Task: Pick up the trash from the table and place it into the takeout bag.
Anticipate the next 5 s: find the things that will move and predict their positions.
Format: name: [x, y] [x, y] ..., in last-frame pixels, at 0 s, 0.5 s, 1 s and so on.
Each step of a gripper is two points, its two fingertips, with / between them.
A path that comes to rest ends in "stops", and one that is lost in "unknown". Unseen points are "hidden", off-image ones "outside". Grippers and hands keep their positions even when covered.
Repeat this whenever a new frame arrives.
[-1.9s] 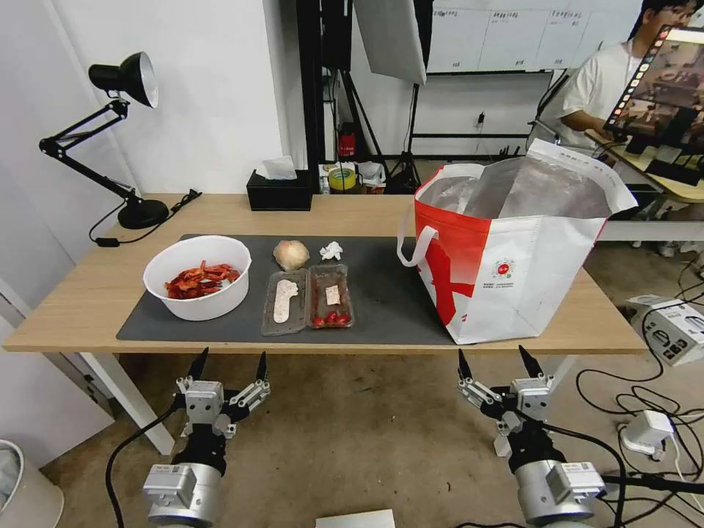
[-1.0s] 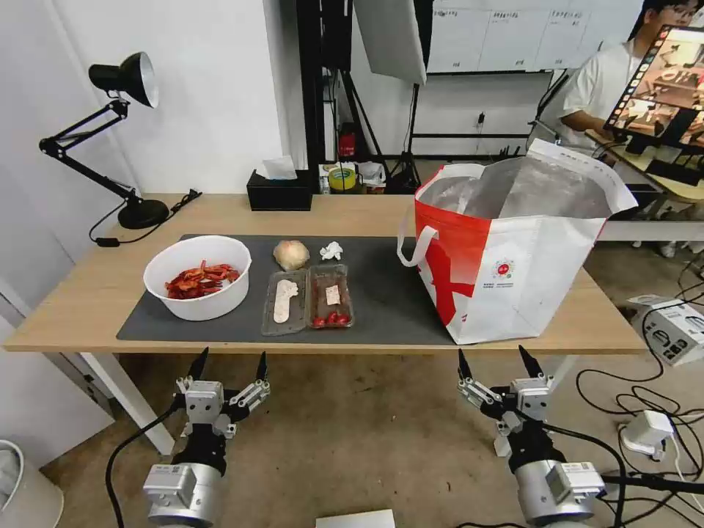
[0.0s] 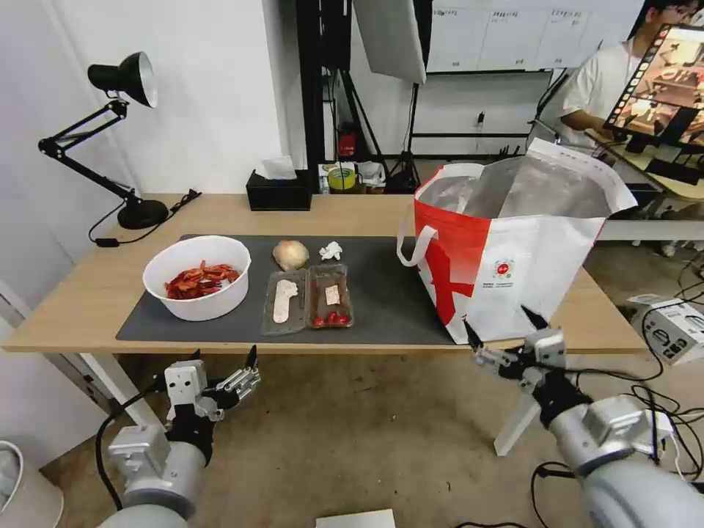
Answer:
robot's left gripper: [197, 354]/[256, 347] [199, 356]/[258, 348] [212, 355]/[266, 343] [252, 353]/[285, 323] [272, 357]/[293, 320] [284, 349]/[304, 313] [293, 342]/[312, 305] [299, 337]/[317, 301] [297, 336]/[315, 300] [293, 335]/[310, 298] [290, 324]/[305, 287]
robot's right gripper: [523, 308]/[466, 323] [520, 295]/[464, 314] [516, 298]/[461, 316] [513, 303]/[459, 321] [510, 303]/[456, 322] [509, 305]/[456, 323] [509, 308]/[457, 326] stops

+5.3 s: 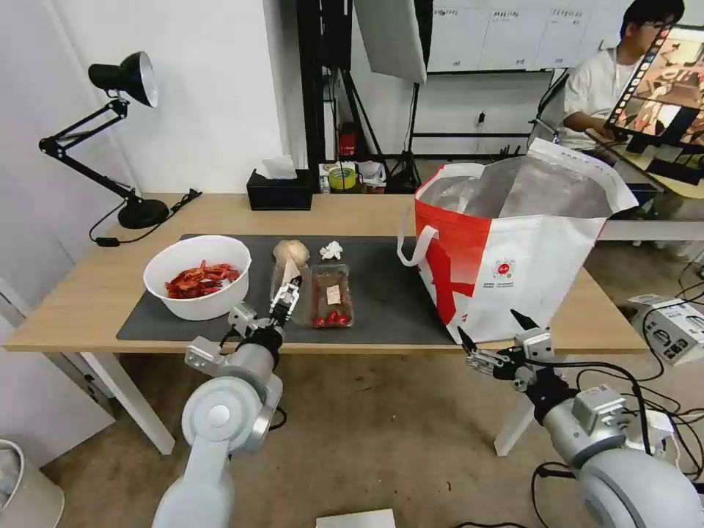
clear plastic clamshell box with tomatoes: [312, 292] [317, 289] [323, 288] [329, 291] stops
robot's left gripper: [285, 312]/[299, 275] [283, 305]/[295, 267] [294, 297]/[306, 260] [320, 291]/[334, 254] [326, 285]/[348, 256] [325, 267]/[344, 266] [340, 284]/[340, 285] [337, 295]/[337, 295] [336, 301]/[336, 301] [332, 300]/[332, 300] [328, 300]/[328, 300]
robot's right gripper: [513, 314]/[460, 330] [513, 316]/[460, 333] [516, 317]/[462, 334] [526, 322]/[470, 338] [535, 328]/[476, 344] [532, 330]/[474, 343] [525, 328]/[469, 340] [517, 327]/[463, 337] [473, 333]/[435, 327] [446, 314]/[418, 299] [418, 295]/[393, 275]

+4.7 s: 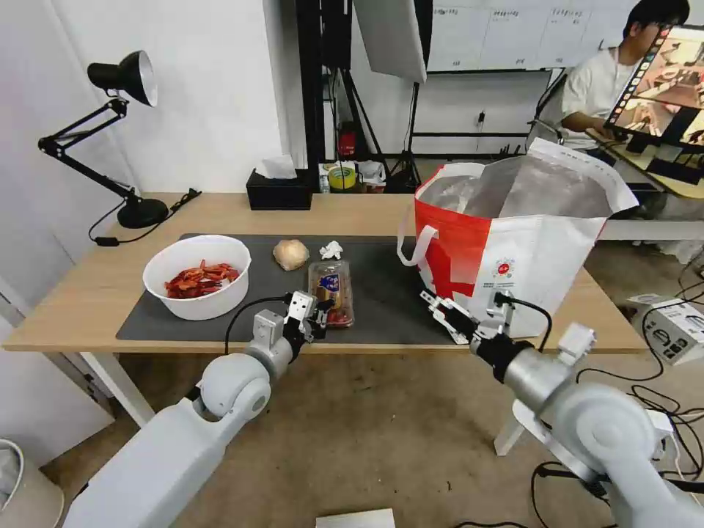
robot's left gripper: [332, 301]/[332, 301] [329, 301]/[329, 301] [332, 303]/[332, 303] [330, 301]/[330, 301] [331, 300]/[331, 300] [330, 300]/[330, 300] [330, 298]/[330, 298] [326, 297]/[326, 297] [324, 297]/[324, 297] [320, 298]/[320, 298] [302, 297]/[303, 297]
robot's right gripper: [437, 305]/[411, 287] [407, 295]/[382, 275] [382, 290]/[355, 269] [369, 285]/[340, 265] [358, 286]/[327, 267] [353, 290]/[321, 272] [350, 290]/[319, 272] [339, 289]/[309, 273] [334, 292]/[321, 286] [331, 291]/[331, 291] [333, 286]/[333, 286]

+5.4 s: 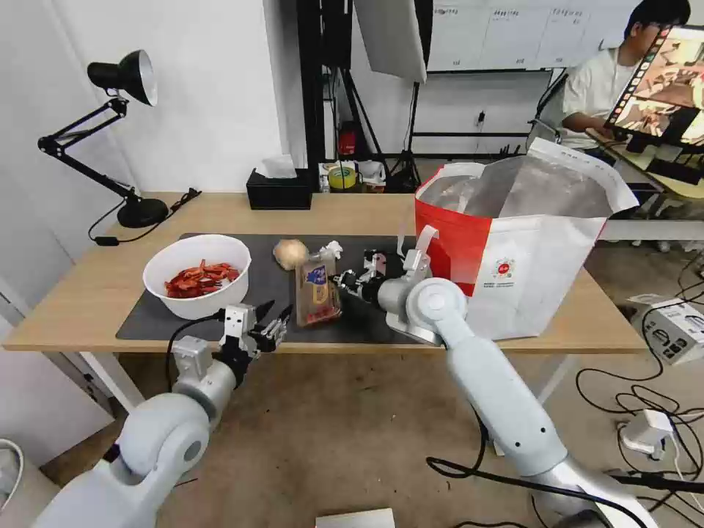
clear plastic clamshell box with tomatoes: [318, 289] [347, 228] [376, 167] [458, 150] [510, 160] [501, 187] hidden hidden hidden hidden hidden
robot's left gripper: [271, 302]/[293, 307] [241, 311]/[287, 315] [234, 314]/[283, 318] [244, 321]/[291, 324] [249, 320]/[296, 323] [252, 321]/[298, 325] [252, 322]/[298, 326] [250, 320]/[296, 324] [245, 317]/[292, 321] [232, 307]/[281, 314] [216, 311]/[266, 322]
robot's right gripper: [330, 279]/[330, 279] [354, 234]/[354, 234] [396, 152]/[396, 152] [513, 118]/[513, 118] [531, 155]/[531, 155] [521, 188]/[520, 187] [513, 202]/[507, 197] [522, 200]/[498, 182] [525, 157]/[493, 133] [476, 176]/[433, 195] [468, 243]/[423, 268]

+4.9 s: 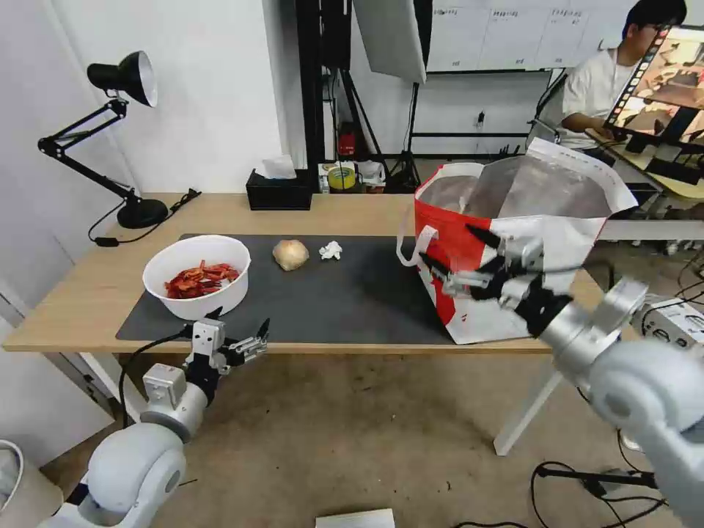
robot's left gripper: [220, 309]/[269, 320] [201, 327]/[251, 335] [193, 341]/[242, 346] [188, 349]/[238, 353] [190, 352]/[240, 356] [190, 351]/[240, 354] [188, 348]/[239, 352] [186, 353]/[236, 356] [190, 359]/[239, 362] stops
robot's right gripper: [466, 229]/[422, 256] [474, 282]/[427, 296] [474, 321]/[429, 329] [469, 337]/[425, 342] [467, 340]/[423, 345] [445, 325]/[401, 333] [404, 292]/[364, 301] [374, 264]/[332, 271] [369, 256]/[327, 256] [367, 248]/[325, 244] [364, 242]/[324, 236]

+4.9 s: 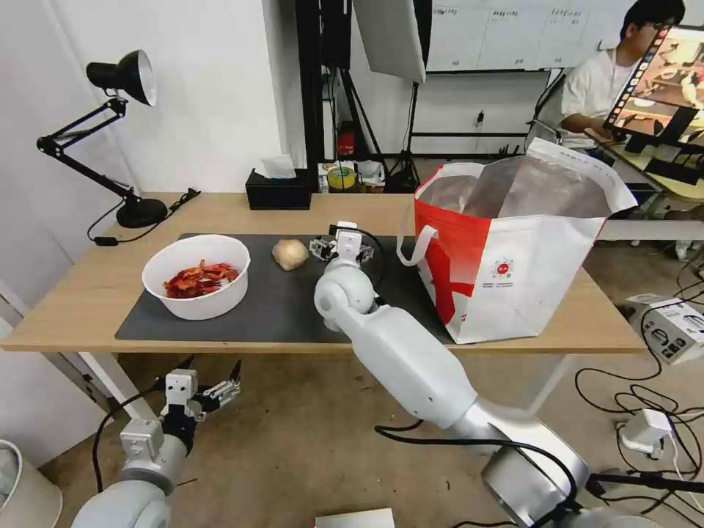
robot's right gripper: [362, 243]/[322, 237] [370, 239]/[331, 235] [360, 236]/[321, 235] [356, 239]/[319, 242] [359, 241]/[321, 243] [359, 245]/[322, 248] [356, 244]/[320, 249] [354, 243]/[320, 249] [344, 250]/[328, 253] [333, 248]/[332, 248] [330, 240]/[330, 240]

